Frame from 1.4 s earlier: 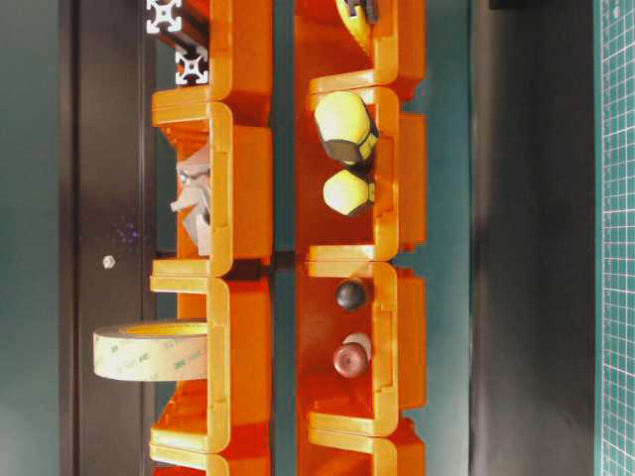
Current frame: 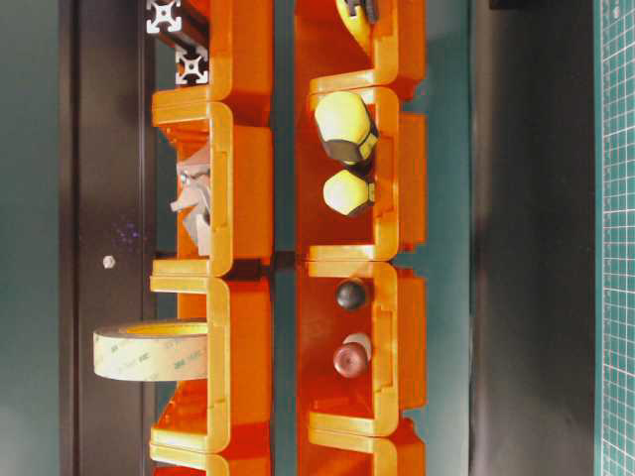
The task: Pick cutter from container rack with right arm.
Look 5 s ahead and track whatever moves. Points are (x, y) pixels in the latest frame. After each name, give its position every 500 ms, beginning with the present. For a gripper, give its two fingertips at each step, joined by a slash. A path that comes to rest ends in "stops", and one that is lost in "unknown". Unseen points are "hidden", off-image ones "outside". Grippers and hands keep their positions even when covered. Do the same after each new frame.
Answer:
yellow utility knife: (358, 18) (358, 18) (358, 18) (355, 18) (352, 19) (341, 19) (300, 20) (207, 35) (183, 121) (406, 284) (599, 323)
black robot gripper: outside outside outside outside outside outside outside outside (69, 97)/(90, 86) (329, 254)/(360, 246) (531, 308)/(567, 296)

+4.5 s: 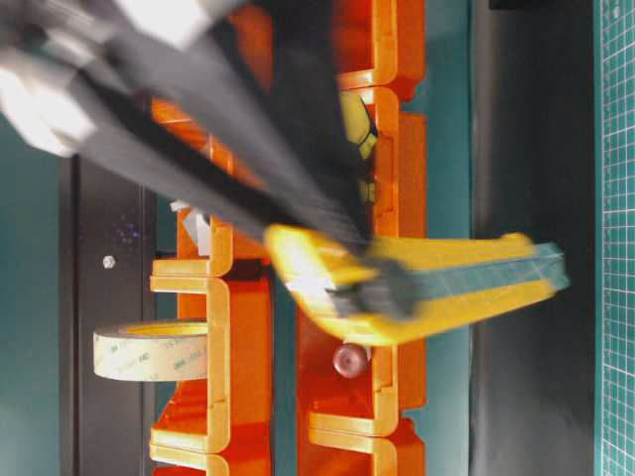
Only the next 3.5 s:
yellow utility knife: (409, 286) (599, 322) (625, 271) hidden hidden hidden hidden hidden
black robot gripper: (332, 256)/(363, 248) (532, 308)/(568, 296) (603, 262)/(633, 248) outside outside (567, 106)/(573, 93) outside outside

